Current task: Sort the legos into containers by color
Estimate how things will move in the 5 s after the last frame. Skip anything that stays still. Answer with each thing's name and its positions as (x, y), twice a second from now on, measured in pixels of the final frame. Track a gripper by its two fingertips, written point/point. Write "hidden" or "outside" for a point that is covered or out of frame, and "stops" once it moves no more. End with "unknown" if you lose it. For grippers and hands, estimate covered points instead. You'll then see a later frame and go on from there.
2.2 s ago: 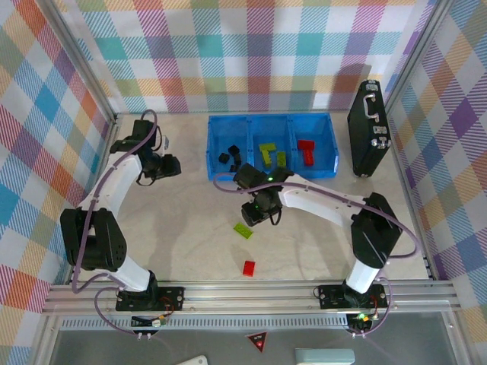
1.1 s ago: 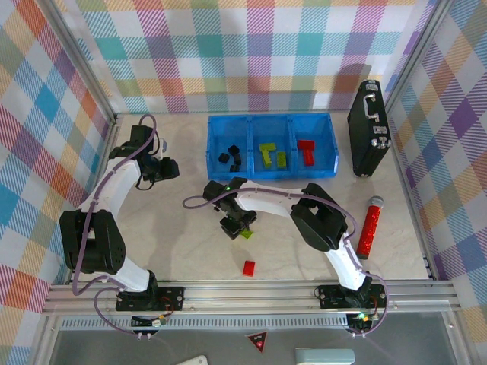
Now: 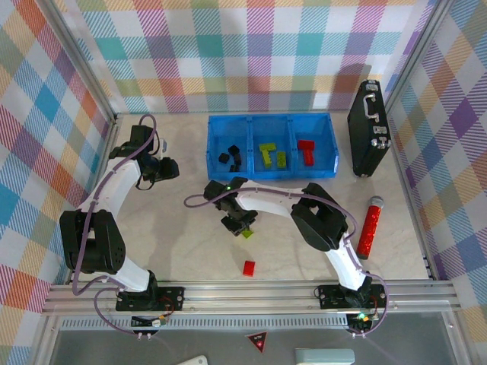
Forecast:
green lego brick: (244, 230) (256, 211) (266, 176) (263, 169) (259, 163) (259, 162) (260, 163) hidden (260, 163) stops
robot's right gripper: (240, 230)/(246, 224) (251, 210)/(259, 206) (261, 173)/(269, 171) (264, 152)/(272, 151) (257, 153)/(266, 153) (256, 152)/(266, 153) (263, 160)/(273, 161) (255, 200)/(264, 192) (250, 232)/(256, 220) (246, 235)/(261, 232) (245, 253)/(261, 254)

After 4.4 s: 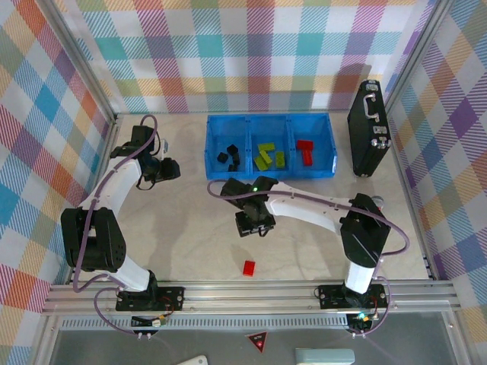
small red lego brick: (249, 268) (249, 268) (249, 268) (249, 268) (249, 268) (255, 260) (273, 235) (297, 196) (309, 158) (312, 143) (318, 145)
robot's left gripper: (166, 176)/(176, 174) (168, 176)/(177, 174) (169, 176)/(178, 174) (169, 176)/(178, 174) (169, 176)/(178, 174) (169, 176)/(178, 174) (168, 176)/(177, 174) (167, 176)/(177, 174) (168, 175)/(177, 173) (176, 176)/(186, 174) (182, 177)/(191, 176)
robot's right gripper: (246, 232)/(261, 228) (246, 249)/(262, 250) (243, 266)/(259, 268) (243, 270)/(256, 272) (244, 270)/(255, 272) (250, 262)/(259, 263) (267, 236)/(276, 236) (294, 194)/(304, 195) (305, 155)/(314, 155) (310, 143)/(319, 142) (314, 147)/(325, 145)

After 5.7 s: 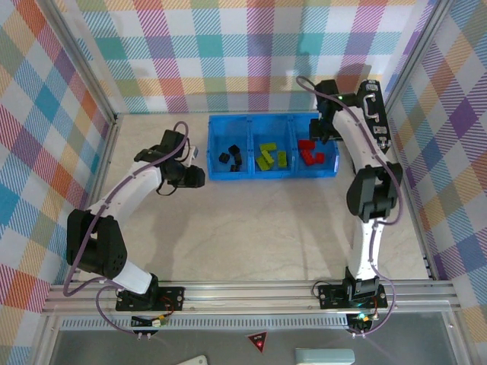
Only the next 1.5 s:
robot's left gripper: (191, 181)/(201, 182) (185, 189)/(201, 189) (165, 181)/(192, 181) (161, 180)/(187, 181)
robot's right gripper: (317, 139)/(333, 138) (318, 172)/(345, 173) (330, 189)/(357, 192) (333, 176)/(359, 181)

